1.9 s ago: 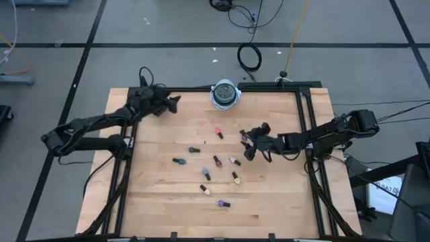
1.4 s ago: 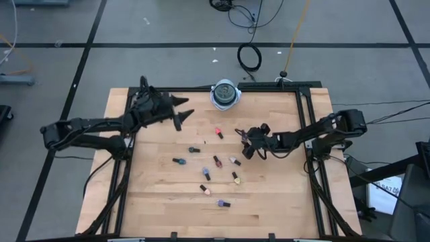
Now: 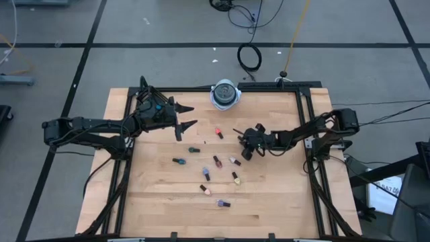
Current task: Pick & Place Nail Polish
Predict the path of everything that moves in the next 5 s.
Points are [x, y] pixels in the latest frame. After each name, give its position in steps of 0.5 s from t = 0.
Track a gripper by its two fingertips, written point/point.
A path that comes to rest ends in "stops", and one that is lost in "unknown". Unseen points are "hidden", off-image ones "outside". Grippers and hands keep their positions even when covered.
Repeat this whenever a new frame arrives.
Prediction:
dark nail polish bottle: [241, 139] [232, 142] [232, 138] [238, 135] [240, 133] [239, 133] hidden hidden hidden hidden hidden
robot's left gripper: [195, 109]/[198, 120] [201, 116]/[202, 127] [221, 122]/[223, 130] [236, 127]/[239, 134] [244, 131]/[246, 138] [245, 131]/[245, 133] [239, 126]/[239, 127] [221, 125]/[221, 127] [208, 115]/[208, 118] [164, 93]/[166, 94] [158, 98]/[160, 98]
robot's right gripper: [239, 143]/[241, 139] [229, 146]/[229, 141] [230, 140]/[231, 135] [235, 134]/[237, 130] [235, 135]/[237, 130] [235, 134]/[237, 130] [234, 138]/[238, 128] [238, 134]/[243, 125] stops

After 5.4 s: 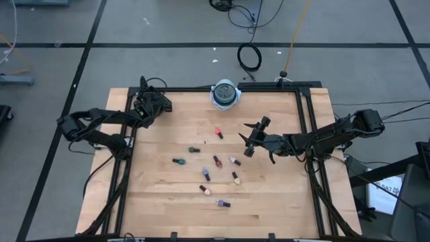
coral red nail polish bottle: [219, 133] [219, 133] [219, 133] [219, 133] [219, 133] [219, 133] [219, 133] [219, 133] [219, 133] [218, 135] [223, 147]
robot's left gripper: [155, 98]/[159, 98] [149, 99]/[160, 99] [158, 98]/[169, 99] [160, 98]/[171, 99] [158, 99]/[169, 99] [156, 97]/[166, 97] [178, 95]/[185, 98] [187, 98]/[193, 105] stops
robot's right gripper: [238, 133]/[243, 125] [238, 133]/[243, 125] [238, 133]/[243, 125] [239, 133]/[243, 125] [239, 133]/[243, 125] [238, 133]/[243, 125] [229, 140]/[232, 132] [217, 142]/[221, 135] [220, 138]/[223, 133] [221, 138]/[221, 136] [217, 148]/[217, 147]

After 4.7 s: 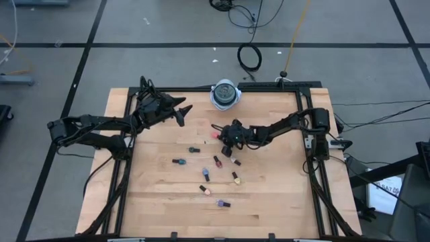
coral red nail polish bottle: [217, 136] [227, 155] [237, 174] [239, 179] [239, 179] [232, 177] [221, 153] [221, 138] stops
robot's left gripper: [187, 98]/[193, 105] [187, 98]/[193, 105] [187, 98]/[193, 105] [187, 98]/[193, 105] [187, 98]/[193, 105] [187, 98]/[193, 105] [187, 98]/[193, 105] [195, 114]/[200, 117] [218, 130]/[220, 137] [223, 134]/[226, 141] [224, 137]/[225, 139]
robot's right gripper: [219, 140]/[220, 139] [216, 155]/[215, 154] [239, 179]/[236, 178] [241, 180]/[239, 178] [241, 180]/[238, 178] [237, 180]/[235, 178] [219, 153]/[219, 151] [223, 137]/[223, 135] stops

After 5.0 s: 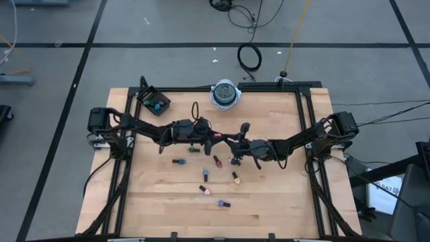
pale pink nail polish bottle: [235, 161] [235, 161] [235, 161] [235, 161] [235, 161] [235, 161] [235, 161] [235, 161] [235, 161] [235, 161] [235, 142]
robot's left gripper: [224, 137]/[225, 139] [221, 128]/[222, 130] [178, 102]/[179, 104] [150, 97]/[152, 97] [145, 98]/[154, 100] [144, 97]/[158, 100] [149, 100]/[162, 102] [159, 100]/[171, 103] [157, 99]/[169, 103] [153, 98]/[164, 101] [160, 94]/[171, 98]
robot's right gripper: [222, 137]/[223, 135] [223, 141]/[226, 133] [228, 141]/[231, 132] [229, 138]/[232, 130] [229, 138]/[232, 130] [228, 145]/[230, 137] [235, 166]/[236, 158] [235, 166]/[237, 159] [236, 165]/[237, 162] [236, 163]/[237, 161] [234, 143]/[234, 140]

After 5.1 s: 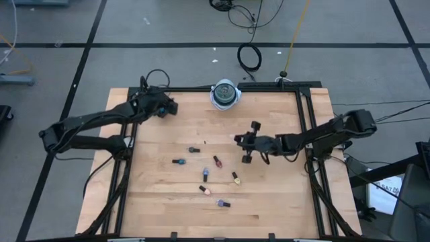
pale pink nail polish bottle: [235, 137] [229, 150] [244, 166] [256, 179] [246, 178] [234, 159] [234, 158] [234, 158] [234, 158] [243, 136] [234, 145]
robot's left gripper: [162, 94]/[174, 98] [168, 93]/[178, 98] [167, 94]/[178, 99] [167, 94]/[178, 99] [167, 94]/[178, 99] [170, 108]/[179, 113] [169, 115]/[178, 119] [165, 112]/[174, 117] [171, 112]/[180, 117] [172, 111]/[181, 116] [174, 112]/[183, 117]
robot's right gripper: [234, 138]/[235, 136] [226, 150]/[226, 147] [250, 170]/[248, 168] [265, 186]/[262, 184] [240, 179]/[238, 177] [235, 160]/[235, 158] [234, 160]/[234, 157] [234, 160]/[234, 157] [235, 159]/[234, 157] [243, 136]/[244, 134] [233, 145]/[234, 143]

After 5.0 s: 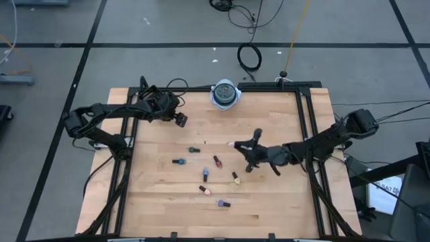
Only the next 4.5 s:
pale pink nail polish bottle: [234, 145] [241, 168] [254, 182] [241, 165] [234, 139] [236, 133] stops
robot's left gripper: [174, 112]/[183, 117] [176, 112]/[185, 117] [176, 112]/[185, 116] [188, 115]/[195, 121] [208, 116]/[212, 123] [213, 120]/[216, 129] [223, 126]/[225, 135] [235, 130]/[238, 139] [235, 127]/[238, 136] [236, 131]/[237, 133]
robot's right gripper: [233, 145]/[234, 143] [235, 172]/[234, 170] [260, 189]/[258, 186] [230, 164]/[229, 162] [235, 138]/[235, 136] [236, 134]/[237, 132] stops

